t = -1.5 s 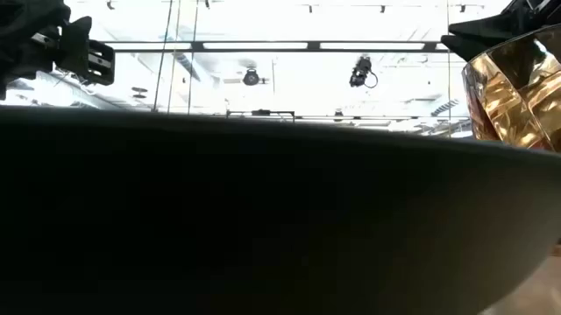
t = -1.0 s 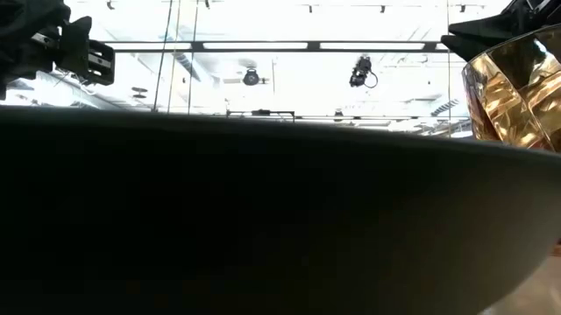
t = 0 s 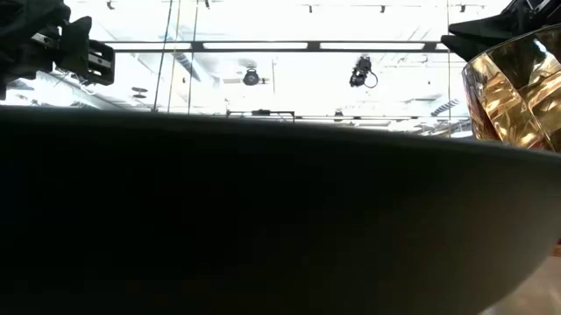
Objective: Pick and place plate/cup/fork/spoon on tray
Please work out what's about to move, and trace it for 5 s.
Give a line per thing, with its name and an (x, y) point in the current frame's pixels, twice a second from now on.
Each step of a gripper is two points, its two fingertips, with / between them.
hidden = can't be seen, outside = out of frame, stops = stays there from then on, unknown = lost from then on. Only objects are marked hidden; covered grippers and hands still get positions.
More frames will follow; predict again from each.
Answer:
gold faceted cup: (536, 131) (536, 131) (536, 131) (536, 131) (536, 131) (536, 131) (536, 131) (536, 131) (536, 127) (531, 104) (527, 82)
right gripper: (449, 28)/(441, 38) (458, 24)/(448, 37) (468, 20)/(456, 35) (473, 20)/(458, 34) (460, 37)/(438, 35) (448, 54)/(417, 36) (454, 73)/(416, 52) (489, 93)/(445, 90) (516, 105)/(468, 115) (510, 82)/(474, 89) (505, 59)/(480, 64)

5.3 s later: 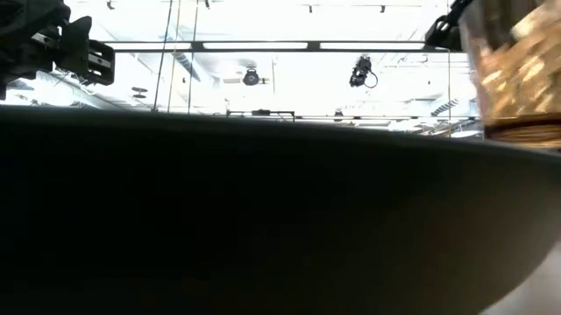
gold faceted cup: (524, 68) (472, 95) (425, 124) hidden hidden hidden hidden hidden hidden hidden hidden
left gripper: (68, 9)/(90, 18) (68, 9)/(90, 18) (68, 9)/(90, 18) (68, 9)/(90, 18) (68, 9)/(90, 18) (68, 9)/(90, 18) (68, 9)/(90, 18) (70, 4)/(97, 13) (87, 4)/(111, 17) (104, 5)/(124, 23) (111, 21)/(128, 42)
right gripper: (501, 45)/(484, 48) (463, 76)/(455, 76) (429, 108)/(430, 105) (443, 139)/(445, 135) (453, 161)/(455, 158) (445, 147)/(445, 144) (402, 104)/(397, 98) (373, 92)/(369, 83) (375, 74)/(372, 80) (385, 64)/(382, 85) (396, 80)/(392, 105)

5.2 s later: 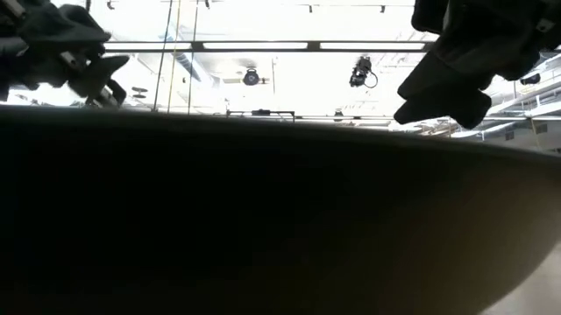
dark round plate: (263, 214) (263, 214) (263, 214) (263, 214) (272, 214) (280, 157) (285, 238) (399, 160) (409, 165) (419, 170) (426, 177)
left gripper: (110, 36)/(129, 58) (86, 85)/(103, 110) (86, 114)/(100, 126) (92, 109)/(106, 124) (90, 116)/(105, 137) outside (92, 118)/(101, 143) (90, 116)/(106, 140) (104, 119)/(117, 140) (118, 122)/(128, 141) (127, 123)/(135, 142)
right gripper: (398, 92)/(394, 117) (391, 104)/(391, 126) (382, 144)/(388, 157) (394, 165)/(401, 178) (404, 178)/(408, 187) outside (391, 188)/(396, 190) (418, 112)/(422, 111) (397, 131)/(400, 130) (376, 151)/(378, 149) (371, 163)/(373, 161)

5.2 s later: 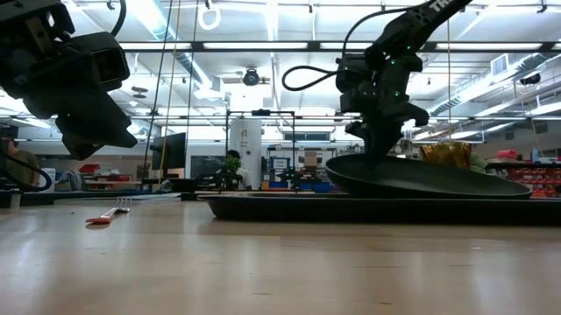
dark round plate: (428, 180) (454, 182) (459, 187) (463, 192) stops
fork with red handle: (110, 213) (110, 213) (110, 213) (110, 213) (110, 213) (110, 213) (103, 213) (90, 214) (86, 213) (102, 189) (197, 164)
left gripper: (130, 123)/(137, 143) (130, 123)/(137, 143) (126, 126)/(127, 143) (122, 129)/(116, 143) (111, 169)/(106, 172) (111, 196)/(104, 191) (116, 206)/(106, 202) (112, 213)/(108, 209) (110, 216)/(109, 213) (125, 190)/(124, 188) (217, 161)/(214, 159)
right gripper: (372, 166)/(373, 164) (382, 171)/(378, 168) (367, 161)/(364, 157) (351, 149)/(348, 146) (316, 139)/(313, 136) (298, 128)/(295, 124) (296, 119)/(293, 116) (305, 119)/(301, 114) (307, 106)/(303, 101) (307, 89)/(302, 82) (308, 84)/(303, 77)

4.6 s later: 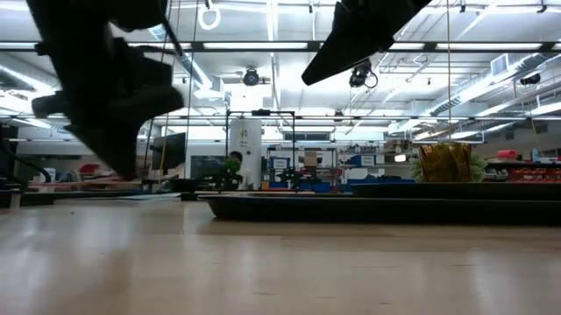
fork with red handle: (107, 180) (230, 158) (262, 174) (281, 184) (278, 191) (276, 200) (279, 201) (283, 201) stops
left gripper: (131, 181)/(129, 179) (248, 154)/(245, 151) (272, 174)/(268, 172) (286, 187)/(282, 184) (286, 187)/(277, 187) (259, 199)/(252, 196) (262, 200)/(256, 196) (274, 197)/(268, 194) (287, 190)/(285, 187) (299, 178)/(303, 173) (303, 160)/(313, 154)
right gripper: (307, 85)/(302, 78) (309, 83)/(303, 76) (313, 85)/(308, 78) (316, 86)/(311, 80) (317, 87)/(312, 81) (317, 88)/(312, 81) (315, 85)/(310, 78) (313, 81)/(307, 74) (314, 75)/(309, 68) (316, 71)/(311, 64) outside

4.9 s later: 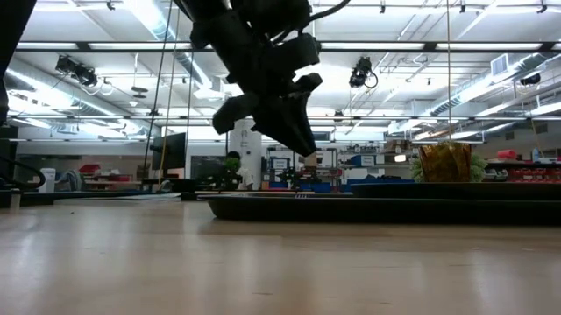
fork with red handle: (286, 201) (286, 201) (286, 201) (286, 201) (288, 201) (291, 201) (294, 201) (304, 198) (314, 194) (323, 191) (325, 194)
black rectangular tray: (386, 208) (386, 208) (386, 208) (386, 208) (389, 208) (392, 208) (396, 208) stops
left gripper: (306, 157)/(315, 150) (291, 175)/(309, 172) (276, 192)/(303, 194) (275, 198)/(302, 201) (279, 199)/(299, 201) (283, 200)/(296, 201) (288, 201)/(294, 201) (298, 196)/(304, 196) (308, 191)/(314, 191) (318, 186)/(324, 186) (324, 192)/(330, 191)

